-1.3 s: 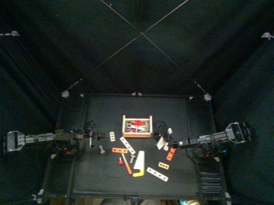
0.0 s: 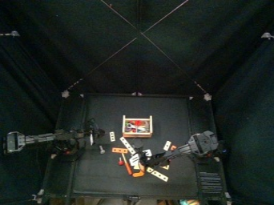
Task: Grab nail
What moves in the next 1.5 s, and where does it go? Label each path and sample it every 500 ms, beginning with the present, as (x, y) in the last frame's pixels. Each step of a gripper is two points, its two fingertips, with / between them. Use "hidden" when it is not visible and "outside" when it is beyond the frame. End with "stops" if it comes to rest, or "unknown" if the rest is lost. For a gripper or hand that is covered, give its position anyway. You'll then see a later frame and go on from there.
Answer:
robot's right gripper: (134, 157)/(135, 156) (129, 162)/(137, 159) (128, 160)/(136, 157) (128, 158)/(136, 155)

